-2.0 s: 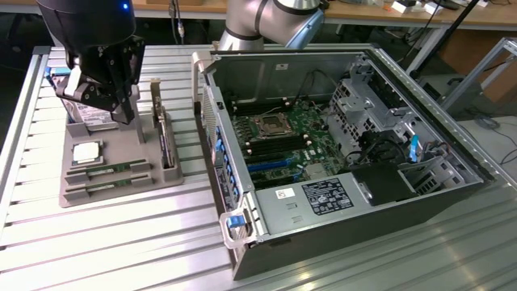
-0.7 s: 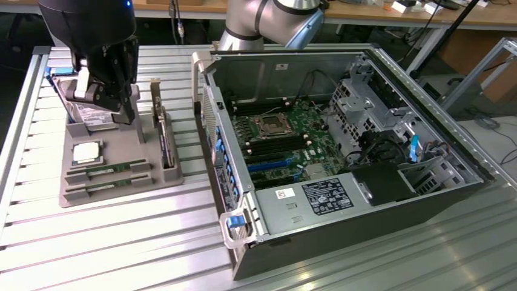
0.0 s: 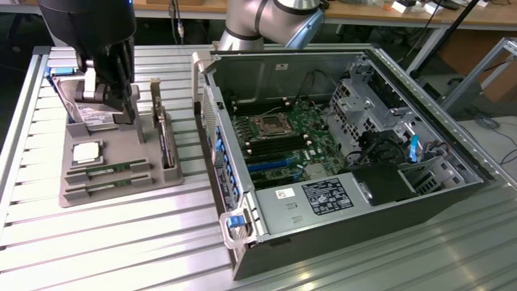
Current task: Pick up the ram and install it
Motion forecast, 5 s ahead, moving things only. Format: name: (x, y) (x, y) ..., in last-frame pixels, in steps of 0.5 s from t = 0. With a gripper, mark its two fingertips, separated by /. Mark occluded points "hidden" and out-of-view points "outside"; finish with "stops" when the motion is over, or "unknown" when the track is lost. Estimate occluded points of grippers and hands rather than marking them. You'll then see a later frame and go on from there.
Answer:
black robot gripper: (123, 123)/(127, 112) (122, 124)/(126, 113) (122, 125)/(126, 115) (123, 128)/(126, 117) (123, 130)/(126, 120) (124, 133)/(127, 123) (125, 136)/(127, 125) (126, 139)/(128, 128) (126, 142)/(129, 131) (127, 144)/(129, 134) (128, 146)/(130, 136)

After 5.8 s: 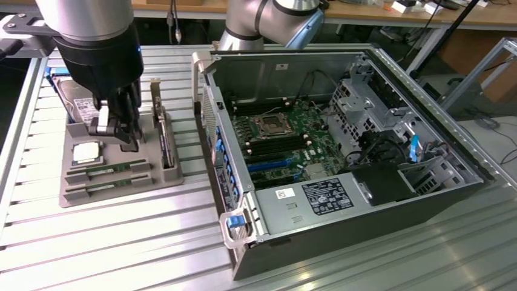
black robot gripper: (129, 150)/(131, 140) (130, 153)/(131, 142) (130, 155)/(132, 144) (131, 157)/(133, 146) (132, 158)/(133, 148) (133, 160)/(134, 150) (134, 162)/(135, 152) (134, 164)/(135, 154) (135, 166)/(137, 155) stops

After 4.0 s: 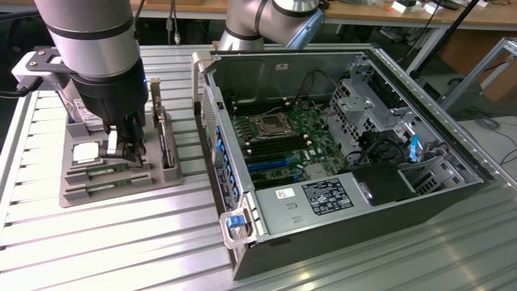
black robot gripper: (135, 166)/(137, 155) (136, 167)/(137, 157) (137, 168)/(137, 158) (137, 169)/(136, 158) (135, 169)/(134, 158) (123, 171)/(122, 160) (116, 172)/(115, 162) stops

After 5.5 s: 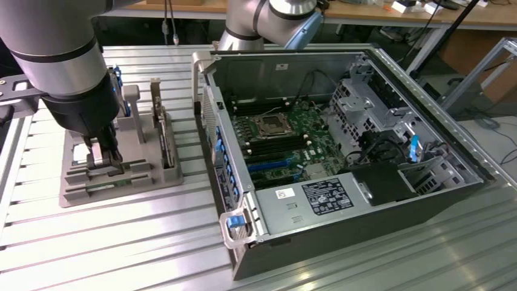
black robot gripper: (115, 174)/(115, 163) (116, 175)/(115, 165) (117, 177)/(116, 166) (117, 178)/(116, 168) (117, 180)/(116, 170) (115, 181)/(115, 170) (114, 181)/(114, 171) stops

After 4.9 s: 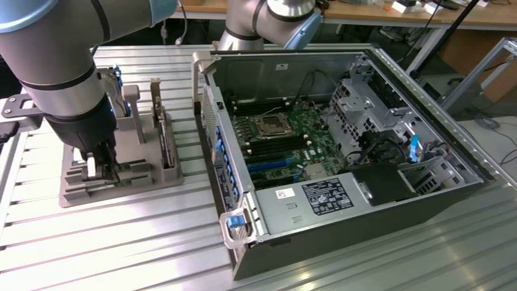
black robot gripper: (112, 184)/(112, 173) (111, 186)/(112, 176) (111, 188)/(111, 178) (111, 189)/(111, 180) (111, 187)/(111, 183) (111, 186)/(111, 184) (111, 185)/(111, 183) (111, 184)/(111, 182) (110, 182)/(110, 180) stops

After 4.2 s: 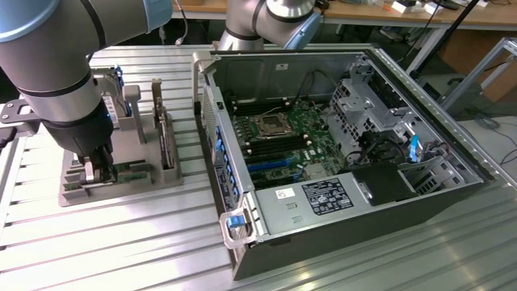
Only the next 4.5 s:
green RAM stick: (106, 181) (105, 180) (104, 178) (104, 177) (103, 176) (102, 174) (100, 172) (99, 170) (98, 168) (96, 165)
black robot gripper: (110, 182)/(110, 179) (109, 180)/(109, 178) (109, 179)/(109, 176) (108, 177)/(108, 175) (108, 176)/(108, 173) (106, 174)/(106, 171) (105, 171)/(105, 169) (104, 169)/(104, 167) (103, 167)/(103, 164) (101, 165)/(101, 162)

